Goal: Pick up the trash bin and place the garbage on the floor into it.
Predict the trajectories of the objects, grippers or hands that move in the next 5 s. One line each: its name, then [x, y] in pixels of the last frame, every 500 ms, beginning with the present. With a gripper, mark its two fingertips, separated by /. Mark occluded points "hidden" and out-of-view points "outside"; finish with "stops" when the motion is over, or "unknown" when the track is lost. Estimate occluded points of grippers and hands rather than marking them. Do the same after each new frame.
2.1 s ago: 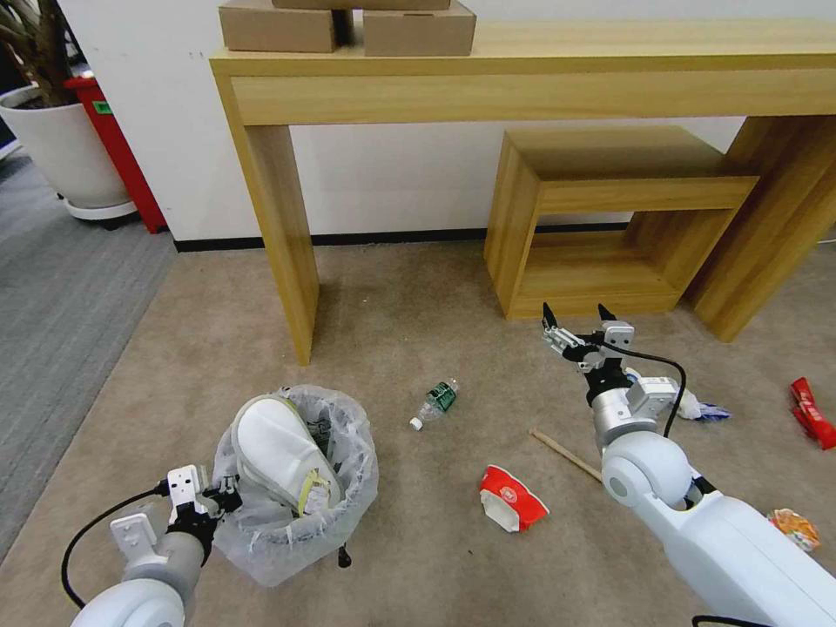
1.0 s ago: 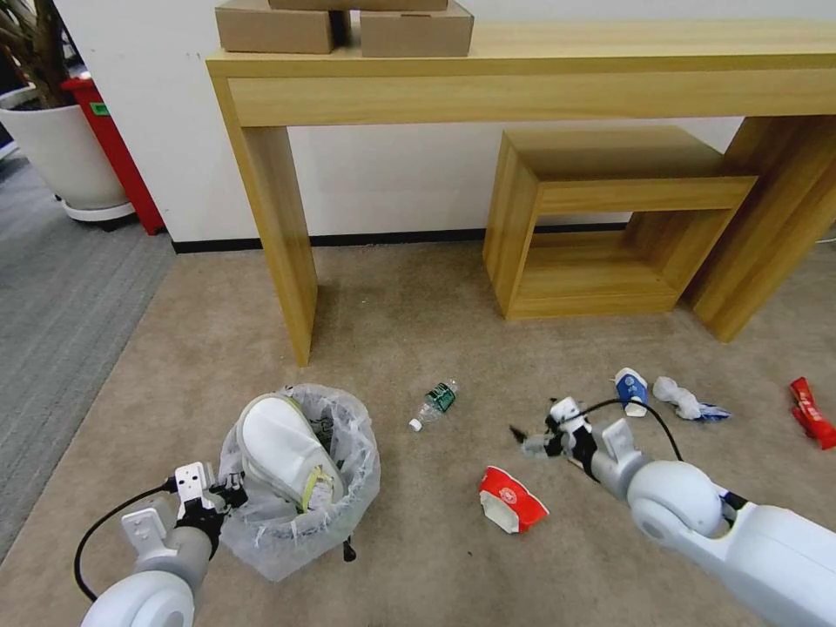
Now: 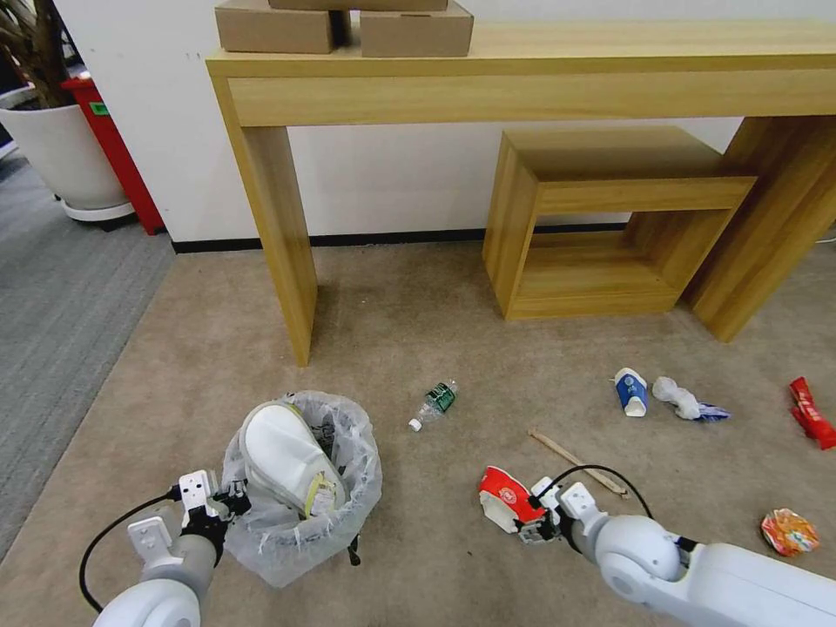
crushed red paper cup: [512, 500] [511, 500] [507, 500] [502, 488] [465, 407] [393, 358] [340, 409] [314, 436] [309, 449] [314, 455] [316, 460]
robot's right gripper: [552, 489]/[515, 521] [534, 493]/[503, 521] [509, 504]/[494, 517] [509, 508]/[506, 510] [481, 415]/[480, 415] [393, 374]/[393, 375] [346, 427]/[346, 427] [323, 456]/[323, 456] [320, 457]/[320, 457] [325, 454]/[317, 463] [335, 432]/[302, 465]

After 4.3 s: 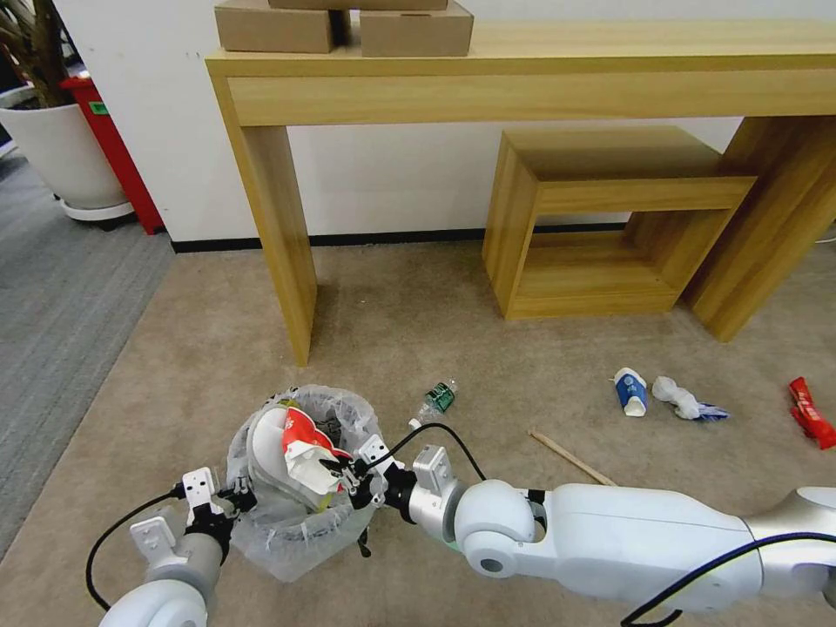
trash bin with plastic liner: [304, 481] [304, 483] [304, 484] [305, 486] [306, 486] [306, 481] [306, 473] [308, 464] stops
crushed red paper cup: [313, 453] [315, 458] [317, 463] [321, 471] [326, 484] [325, 480] [325, 472] [329, 464] stops
robot's left gripper: [252, 467]/[252, 467] [251, 468]/[252, 468] [250, 470]/[251, 469] [253, 471]/[254, 471] [253, 470]/[254, 470] [250, 467]/[251, 467] [248, 456]/[248, 456] [250, 448]/[251, 448] [257, 446]/[258, 446] stops
robot's right gripper: [324, 461]/[324, 462] [333, 442]/[310, 465] [347, 423]/[301, 465] [364, 440]/[318, 479] [360, 434]/[312, 472] [398, 345]/[350, 368] [576, 211]/[522, 209] [684, 292]/[621, 283] [658, 333]/[597, 326] [649, 347]/[588, 341] [652, 345]/[591, 339]

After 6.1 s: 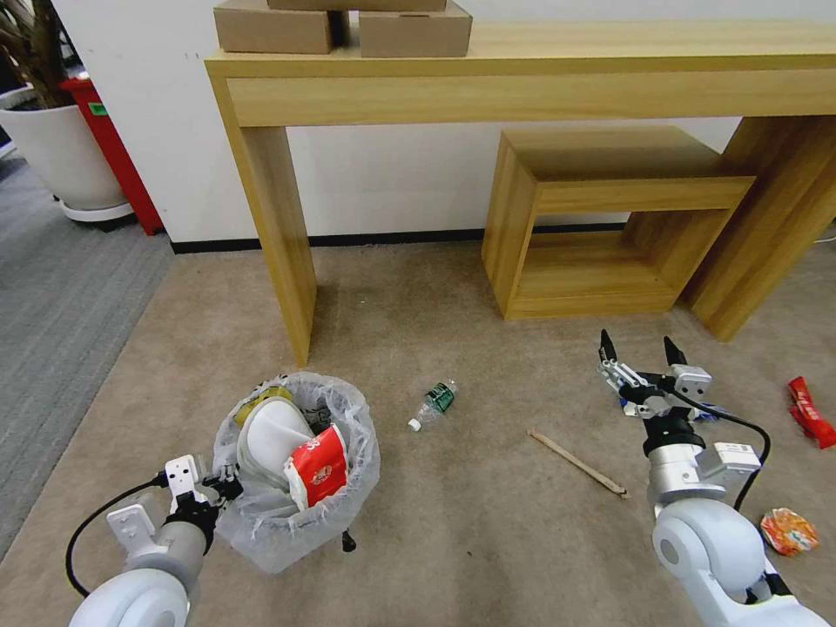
trash bin with plastic liner: [297, 469] [297, 469] [298, 472] [299, 473] [299, 472] [298, 472] [298, 474] [299, 476] [299, 480] [299, 487] [297, 491]
crushed red paper cup: [316, 468] [315, 468] [317, 470] [319, 471] [318, 469] [317, 469] [317, 472] [318, 474] [319, 477] [320, 483] [317, 487]
plastic bottle with green label: [436, 404] [436, 404] [436, 405] [437, 416] [438, 435] [439, 448] [440, 461] stops
robot's left gripper: [239, 456]/[240, 456] [238, 456]/[239, 456] [241, 460]/[242, 460] [241, 458]/[241, 458] [242, 459]/[242, 459] [241, 458]/[241, 458] [240, 460]/[241, 460] [242, 461]/[243, 461] [242, 466]/[242, 466] [242, 473]/[243, 473] [240, 480]/[240, 480]
robot's right gripper: [667, 341]/[604, 334] [671, 347]/[607, 340] [672, 353]/[608, 347] [670, 350]/[605, 345] [663, 350]/[600, 345] [655, 353]/[593, 347] [653, 355]/[591, 349] [650, 356]/[590, 348] [601, 382]/[552, 365] [554, 412]/[511, 388] [523, 438]/[483, 412]

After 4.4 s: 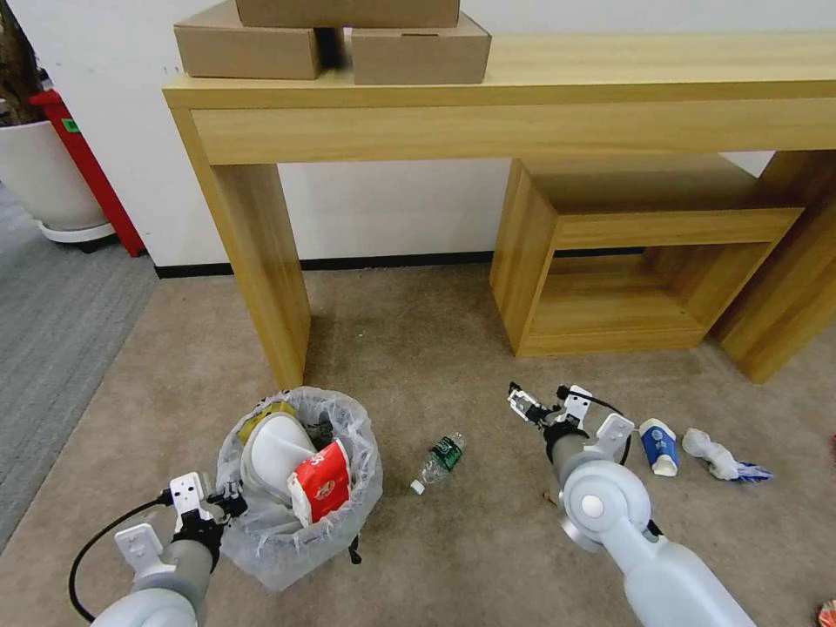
trash bin with plastic liner: [299, 486] [298, 490] [296, 496] [294, 503] [295, 502] [297, 498] [299, 493] [301, 489] stops
crushed red paper cup: [320, 482] [317, 486] [315, 492] [313, 498] [315, 497] [317, 492] [319, 488] [321, 485] stops
plastic bottle with green label: [440, 461] [440, 461] [440, 461] [440, 461] [439, 461] [443, 460] [450, 442] [447, 364] [383, 344] [332, 380] [325, 406]
robot's left gripper: [242, 472]/[242, 472] [240, 478]/[240, 478] [239, 486]/[239, 486] [235, 493]/[235, 493] [236, 491]/[237, 491] [240, 488]/[240, 488] [240, 482]/[240, 482] [244, 480]/[244, 480] stops
robot's right gripper: [555, 409]/[512, 385] [532, 433]/[491, 408] [498, 462]/[463, 435] [470, 468]/[437, 445] [453, 474]/[423, 456] [440, 472]/[426, 464] [453, 459]/[453, 459] [453, 374]/[453, 374] [375, 367]/[374, 367] [333, 409]/[333, 409] [318, 450]/[318, 450]

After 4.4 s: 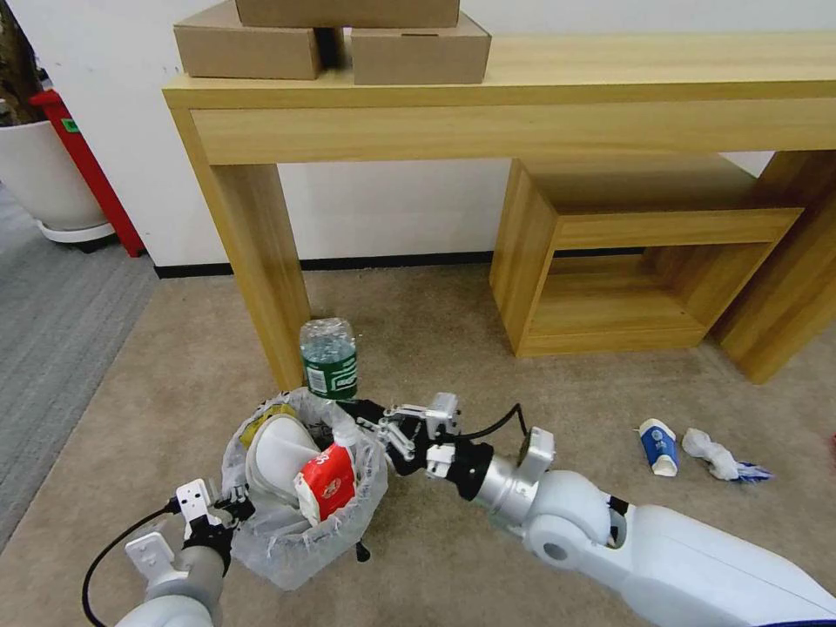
trash bin with plastic liner: [304, 486] [303, 486] [301, 487] [299, 487] [299, 488] [298, 488] [297, 487] [298, 481] [303, 472] [315, 467] [319, 466]
plastic bottle with green label: [333, 375] [326, 401] [319, 427] [315, 444] [320, 422] [322, 420] [320, 432] [320, 431] [328, 423] [342, 422] [347, 423]
robot's left gripper: [247, 476]/[247, 476] [244, 474]/[245, 474] [243, 476]/[244, 475] [244, 478]/[245, 477] [244, 477]/[244, 477] [240, 479]/[240, 479] [238, 480]/[238, 479] [237, 474]/[238, 474] [242, 462]/[243, 462] [252, 453]/[253, 453] [262, 449]/[263, 448]
robot's right gripper: [342, 403]/[342, 404] [318, 446]/[318, 446] [313, 467]/[313, 467] [326, 462]/[317, 470] [337, 449]/[302, 479] [344, 419]/[295, 457] [336, 403]/[285, 440] [423, 297]/[373, 309] [616, 253]/[560, 247] [650, 338]/[591, 334] [690, 350]/[627, 338]

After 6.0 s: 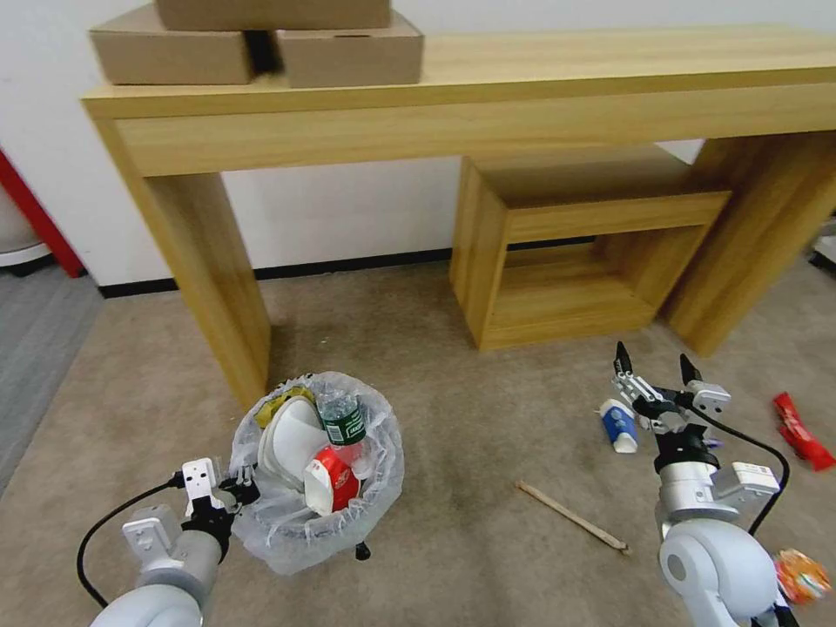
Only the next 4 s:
trash bin with plastic liner: [316, 470] [316, 472] [314, 472] [312, 472] [309, 472] [308, 475] [307, 477] [303, 477] [299, 477]
crushed red paper cup: [332, 475] [331, 475] [329, 475] [326, 475] [324, 476] [322, 479] [321, 482] [318, 481] [314, 479]
plastic bottle with green label: [345, 427] [344, 427] [342, 427] [339, 427] [337, 428] [336, 430] [335, 432] [330, 432] [326, 431]
robot's left gripper: [256, 453]/[256, 452] [255, 454]/[256, 453] [253, 454]/[254, 454] [251, 454]/[251, 454] [247, 455]/[247, 455] [247, 456]/[248, 456] [246, 459]/[246, 459] [242, 459]/[242, 459] [238, 462]/[238, 462]
robot's right gripper: [683, 358]/[621, 345] [677, 359]/[615, 347] [671, 360]/[610, 348] [666, 359]/[605, 347] [664, 357]/[604, 346] [668, 359]/[608, 347] stops

